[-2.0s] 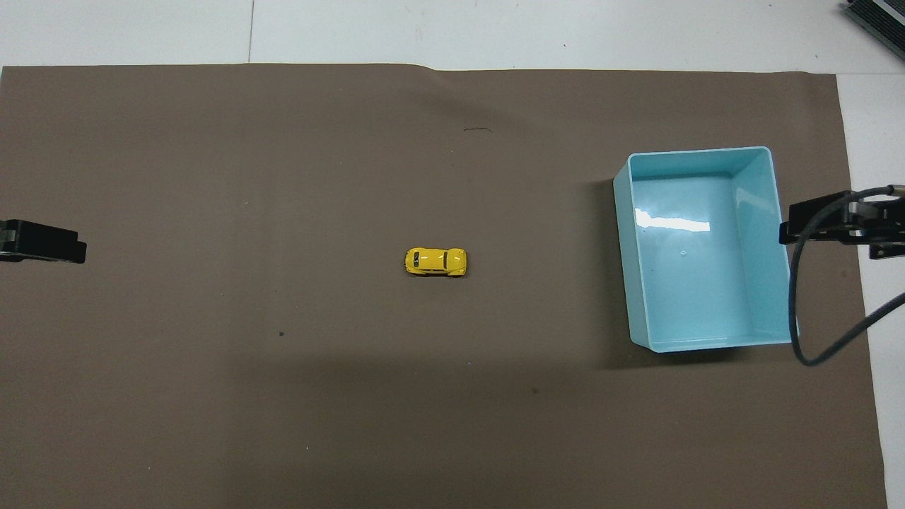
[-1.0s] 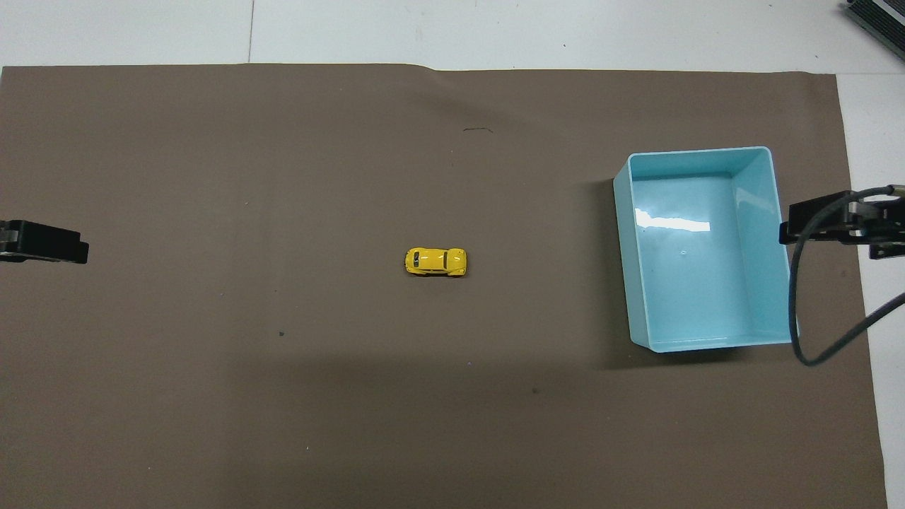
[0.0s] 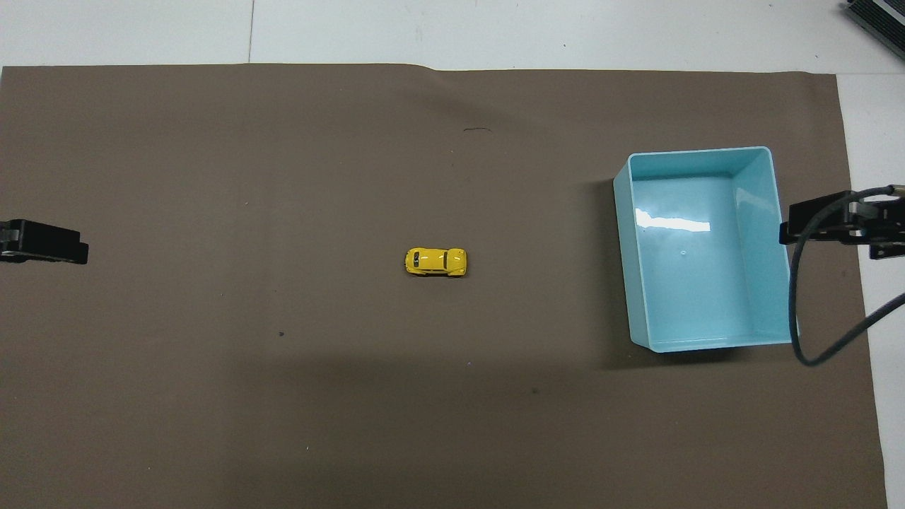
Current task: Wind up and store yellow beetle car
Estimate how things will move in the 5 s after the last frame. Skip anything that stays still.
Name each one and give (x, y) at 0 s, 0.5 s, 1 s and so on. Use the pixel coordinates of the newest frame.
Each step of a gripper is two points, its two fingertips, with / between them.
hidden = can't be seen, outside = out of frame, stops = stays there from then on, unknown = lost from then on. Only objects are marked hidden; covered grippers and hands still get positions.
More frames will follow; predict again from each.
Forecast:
robot's left gripper: (87, 251)/(0, 262) (112, 248)/(32, 279) (171, 242)/(109, 295) (228, 219)/(199, 285) (326, 228)/(314, 289) (390, 236)/(388, 291) (437, 235)/(440, 284) (438, 232)/(442, 280) (434, 240)/(439, 287) (436, 252)/(438, 274) (423, 251)/(424, 273)

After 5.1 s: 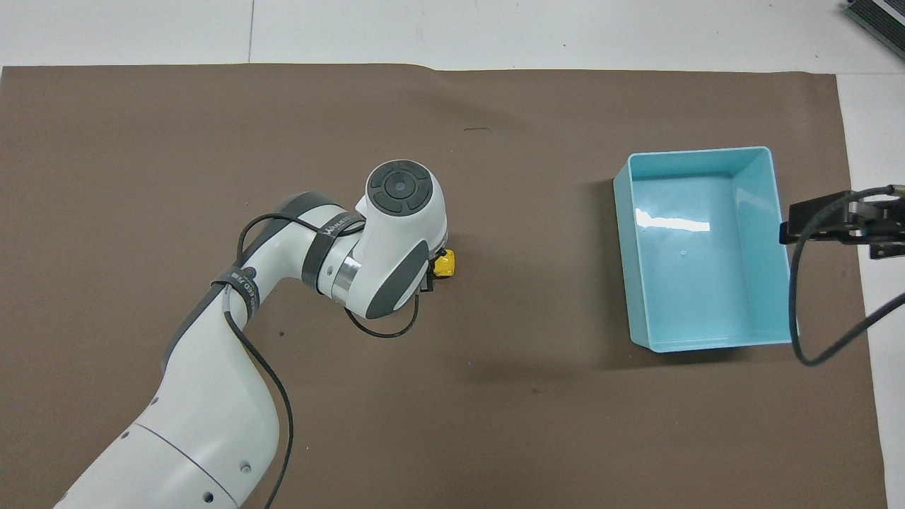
yellow beetle toy car: (424, 263) (382, 257) (381, 257) (410, 258) (519, 259) (588, 260) stops
robot's left gripper: (417, 251)/(419, 273) (381, 245)/(382, 268) (376, 242)/(376, 268) (372, 222)/(373, 271) (371, 218)/(371, 268) (364, 195)/(366, 248) (367, 177)/(355, 232) (344, 169)/(312, 221) (300, 193)/(249, 230) (244, 206)/(183, 227) (185, 212)/(119, 216)
robot's right gripper: (871, 249)/(788, 234) (871, 249)/(788, 234) (871, 249)/(788, 234) (871, 249)/(788, 234) (871, 249)/(787, 234) (871, 249)/(787, 234) (869, 239)/(787, 245) (846, 221)/(779, 265) (796, 215)/(753, 285) (763, 211)/(746, 294) (727, 214)/(723, 295)

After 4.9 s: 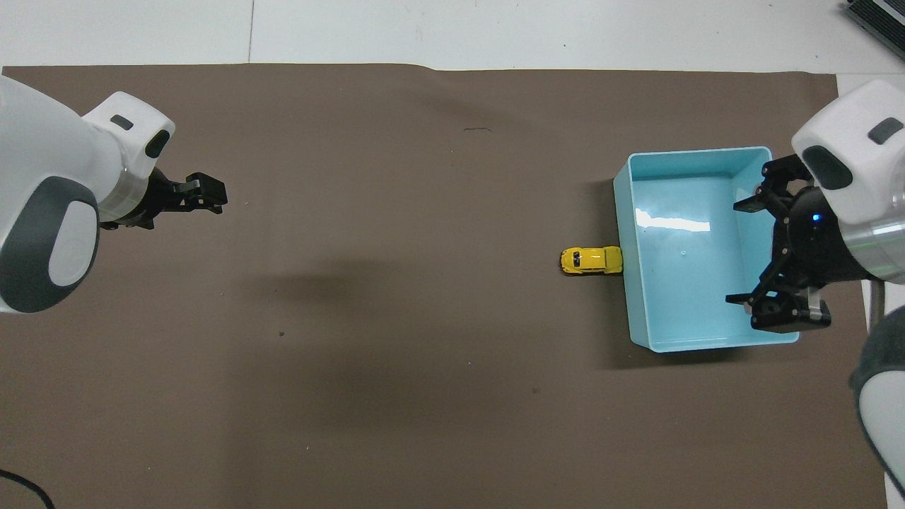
robot's left gripper: (192, 210)/(127, 218) (156, 221)/(85, 215) (116, 228)/(34, 222) (91, 250)/(2, 244) (82, 256)/outside (74, 256)/outside (57, 255)/outside (53, 255)/outside stops
robot's right gripper: (731, 213)/(726, 295) (690, 208)/(690, 282) (660, 216)/(666, 285) (641, 222)/(648, 284) (625, 227)/(632, 285) (618, 234)/(624, 291) (605, 239)/(610, 293) (595, 236)/(599, 287) (592, 236)/(595, 285) (588, 239)/(591, 287) (583, 249)/(585, 280)

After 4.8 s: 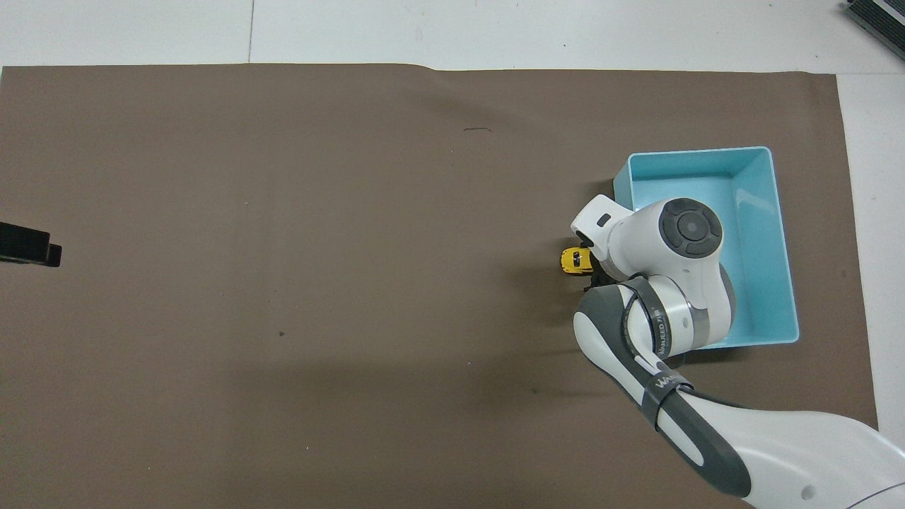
yellow beetle toy car: (591, 260) (585, 261) (581, 251) (578, 242) (594, 242) (630, 240) (677, 245) (699, 251) (708, 257) (707, 258) (696, 259)
robot's right gripper: (587, 242)/(590, 287) (581, 250)/(583, 275) (562, 238)/(564, 264) (568, 229)/(571, 256) (585, 228)/(587, 256) (615, 224)/(618, 252) (666, 231)/(671, 258) (688, 241)/(693, 268) (696, 244)/(701, 271) (698, 245)/(703, 272) (686, 249)/(691, 274)

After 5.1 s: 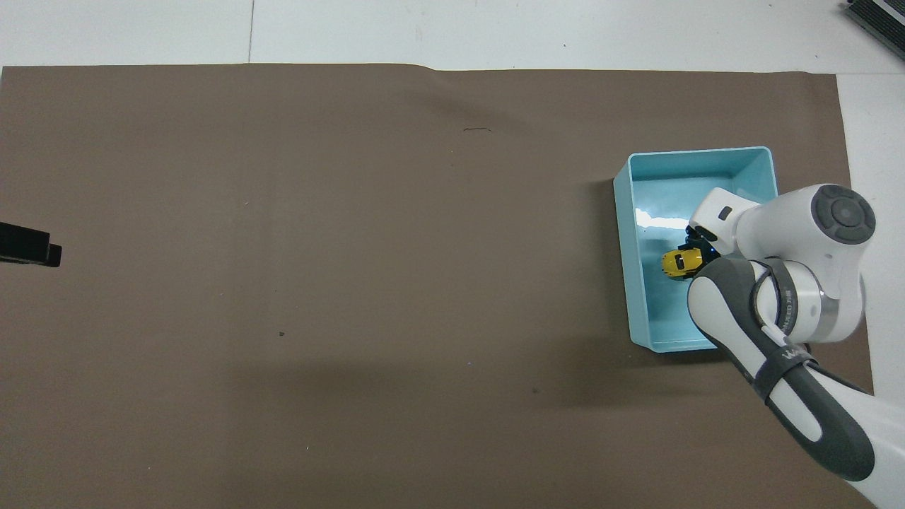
robot's right gripper: (683, 249)/(688, 273) (680, 250)/(685, 275) (681, 238)/(690, 286) (682, 234)/(691, 281) (700, 215)/(710, 267) (712, 202)/(721, 256) (714, 191)/(722, 246) (740, 179)/(747, 238) (779, 180)/(785, 246) (813, 175)/(801, 246) (845, 185)/(805, 247)

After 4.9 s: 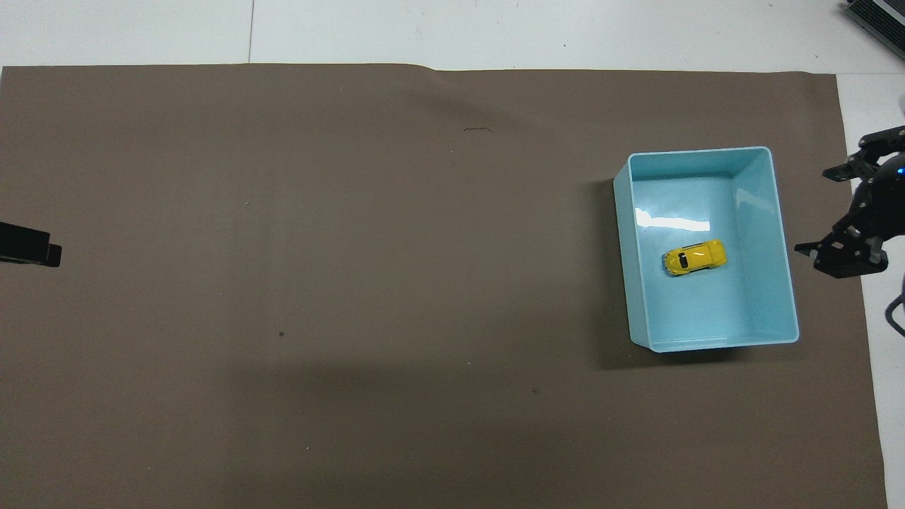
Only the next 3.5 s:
robot's right gripper: (841, 183)/(806, 247) (849, 212)/(783, 249) (843, 235)/(766, 235) (858, 243)/(778, 235) (865, 242)/(784, 234) (870, 237)/(788, 229) stops

